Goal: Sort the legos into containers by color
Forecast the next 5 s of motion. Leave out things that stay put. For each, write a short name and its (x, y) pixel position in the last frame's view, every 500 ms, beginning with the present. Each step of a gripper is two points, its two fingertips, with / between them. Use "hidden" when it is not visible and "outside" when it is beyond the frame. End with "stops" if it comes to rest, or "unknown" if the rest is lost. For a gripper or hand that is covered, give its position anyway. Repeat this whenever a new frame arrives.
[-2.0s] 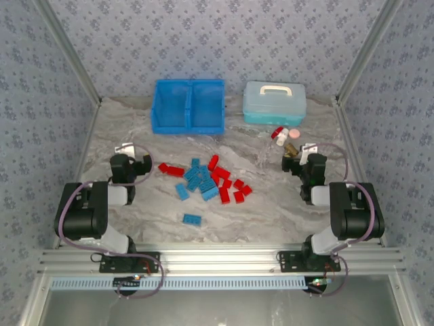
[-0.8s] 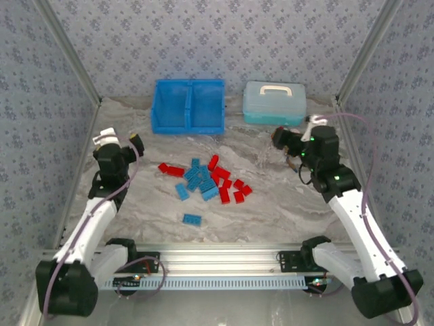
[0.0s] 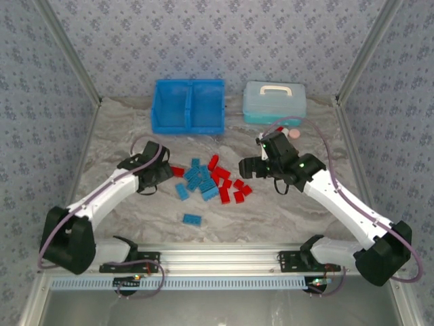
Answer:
robot's left gripper: (145, 183)/(165, 172) (155, 171)/(169, 161) (158, 170)/(166, 165) (156, 153)/(161, 149) (153, 90)/(158, 86) (162, 105)/(170, 102) (164, 97)/(177, 93) (152, 147)/(174, 144) (161, 168)/(184, 167) (164, 170)/(184, 168) (166, 173)/(182, 172)
robot's right gripper: (244, 167)/(268, 164) (243, 170)/(267, 167) (243, 171)/(266, 167) (242, 169)/(266, 166) (241, 168)/(265, 165) (241, 168)/(265, 165) (242, 168)/(266, 164) (244, 171)/(268, 168) (243, 173)/(267, 169) stops

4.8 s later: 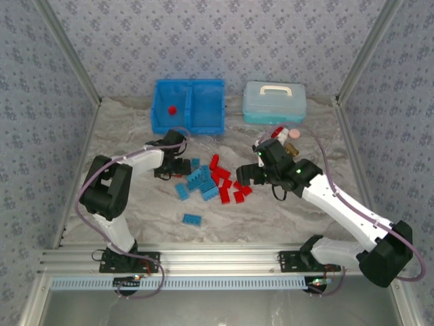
long red lego brick: (175, 172) (174, 170) hidden hidden hidden (170, 120) stops
long red lego brick: (214, 162) (214, 162) (214, 162) (214, 162) (214, 162) (214, 162) (214, 162) (213, 161) (213, 161) (194, 135) (168, 101)
robot's left gripper: (164, 173)/(185, 171) (168, 172)/(181, 170) (156, 117)/(169, 112) (161, 97)/(174, 94) (162, 103)/(178, 102) (155, 86)/(177, 81) (198, 130)/(220, 133) (209, 153)/(223, 155) (212, 158)/(218, 159) (198, 132)/(202, 132) (160, 81)/(165, 80)

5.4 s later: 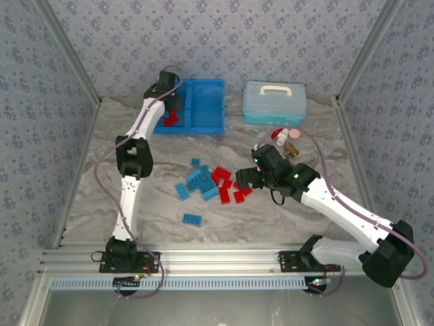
long red lego brick: (173, 111) (173, 113) (174, 114) (174, 114) (174, 114) (174, 114) hidden hidden hidden (182, 108) (182, 108)
small red lego brick: (246, 190) hidden hidden hidden hidden hidden hidden hidden hidden (176, 124) (176, 124)
robot's left gripper: (169, 105)/(174, 104) (162, 96)/(177, 93) (170, 138)/(190, 138) (168, 163)/(188, 164) (166, 164)/(187, 164) (150, 169)/(175, 168) (122, 175)/(150, 169) (121, 178)/(149, 171) (130, 177)/(157, 172) (175, 173)/(199, 176) (219, 189)/(234, 188)
robot's right gripper: (242, 177)/(267, 173) (248, 175)/(273, 172) (246, 184)/(264, 180) (244, 193)/(256, 190) (241, 191)/(249, 189) (233, 167)/(241, 166) (173, 123)/(180, 121) (167, 117)/(177, 113) (164, 118)/(179, 113) (210, 127)/(229, 121) (262, 169)/(288, 170)

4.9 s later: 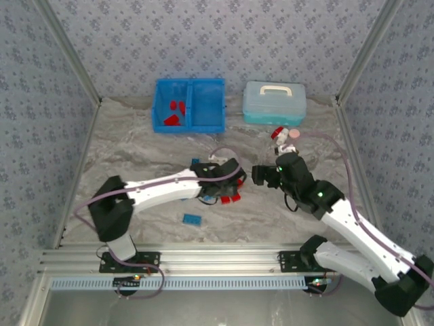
long red lego brick: (224, 195) hidden hidden hidden hidden hidden (177, 113) hidden (176, 114) stops
robot's left gripper: (213, 187)/(230, 187) (219, 195)/(231, 194) (218, 199)/(228, 198) (216, 197)/(223, 197) (185, 130)/(192, 128) (171, 98)/(177, 95) (169, 111)/(180, 106) (171, 105)/(187, 99) (213, 179)/(231, 175) (226, 194)/(241, 191) (228, 195)/(235, 194)
robot's right gripper: (257, 168)/(283, 168) (269, 168)/(295, 170) (268, 169)/(294, 171) (267, 169)/(292, 172) (265, 170)/(290, 172) (263, 164)/(288, 166) (263, 164)/(289, 166) (263, 164)/(289, 166) (265, 164)/(290, 167) (270, 168)/(295, 171) (270, 169)/(295, 172)

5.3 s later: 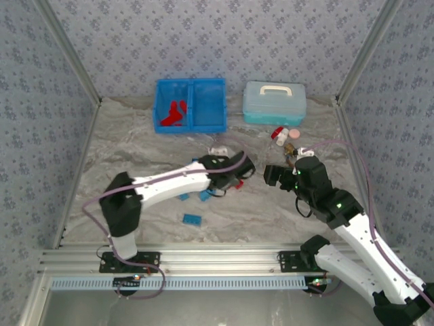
robot's left gripper: (219, 178)/(227, 176) (176, 121)/(183, 118) (169, 105)/(175, 103) (167, 107)/(180, 101) (177, 106)/(195, 100) (218, 161)/(235, 167) (233, 176)/(246, 187) (236, 183)/(241, 188) (225, 152)/(230, 156) (175, 89)/(182, 89) (169, 107)/(177, 107)

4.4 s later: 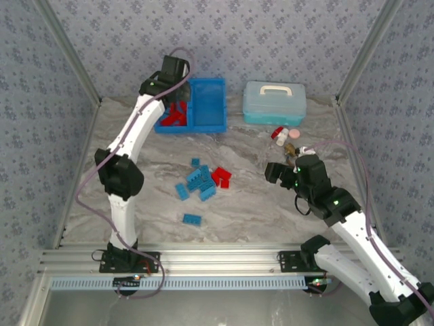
long blue lego brick: (207, 185) (207, 185) (207, 185) (207, 185) (207, 185) (207, 185) (205, 185) (195, 188) (190, 189) stops
robot's left gripper: (177, 90)/(184, 91) (170, 106)/(177, 106) (168, 105)/(180, 104) (179, 112)/(194, 109) (207, 166)/(218, 163) (211, 178)/(220, 176) (211, 180)/(219, 178) (212, 180)/(217, 179) (210, 170)/(214, 169) (166, 119)/(170, 118) (167, 92)/(170, 90)

